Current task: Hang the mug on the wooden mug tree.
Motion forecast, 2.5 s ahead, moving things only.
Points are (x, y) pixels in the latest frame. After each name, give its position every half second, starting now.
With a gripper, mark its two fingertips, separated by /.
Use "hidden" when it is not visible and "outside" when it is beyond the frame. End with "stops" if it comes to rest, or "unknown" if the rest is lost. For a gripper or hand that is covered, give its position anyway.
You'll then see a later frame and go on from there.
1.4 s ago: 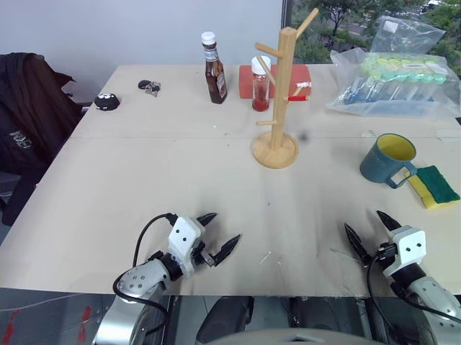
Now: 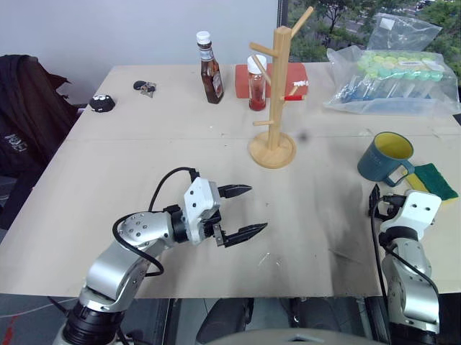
blue mug with yellow interior: (386, 159) (384, 156) (382, 157) (366, 152) (332, 134) (305, 122)
left gripper: (252, 188)/(268, 224) (256, 188)/(270, 226) (259, 178)/(275, 217) (254, 156)/(276, 191) (222, 146)/(254, 170) (213, 133)/(252, 156)
right gripper: (377, 183)/(412, 188) (386, 174)/(414, 176) (391, 168)/(411, 168) (385, 157)/(394, 155) (354, 126)/(356, 121) (315, 104)/(316, 97)

